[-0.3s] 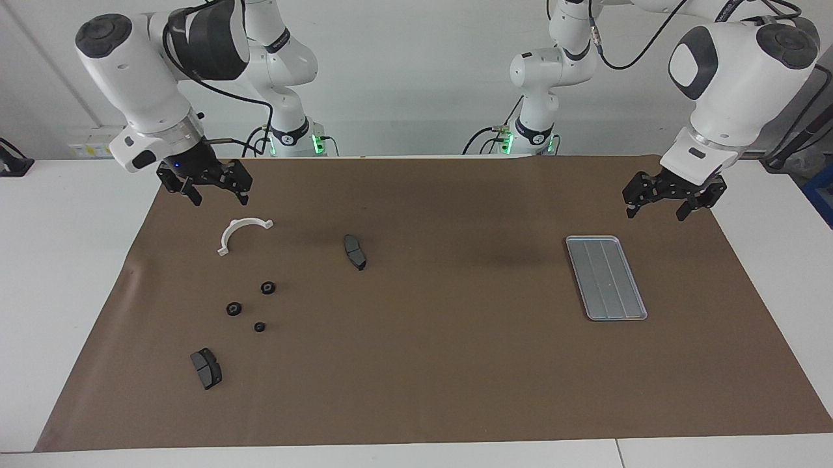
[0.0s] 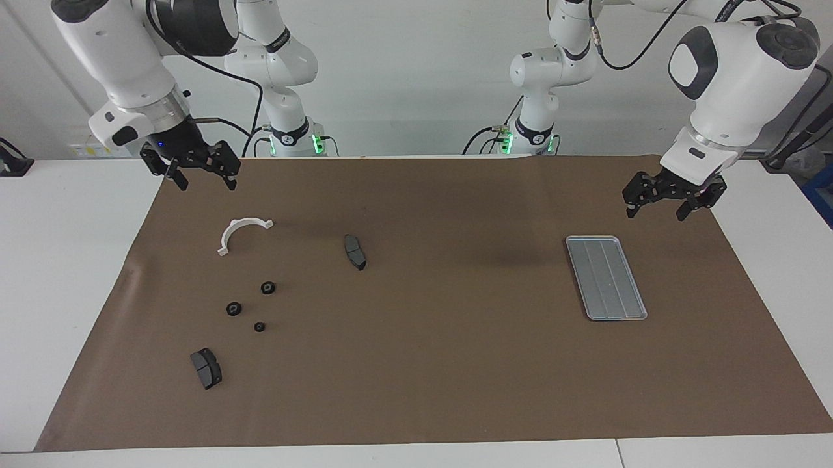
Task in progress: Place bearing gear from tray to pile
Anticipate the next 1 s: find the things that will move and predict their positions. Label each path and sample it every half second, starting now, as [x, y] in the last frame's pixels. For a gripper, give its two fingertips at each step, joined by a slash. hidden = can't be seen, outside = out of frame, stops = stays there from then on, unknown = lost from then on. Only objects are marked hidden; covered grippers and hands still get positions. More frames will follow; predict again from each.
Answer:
robot's right gripper: [186, 186]/[231, 187] [170, 170]/[217, 172] [175, 169]/[222, 170]

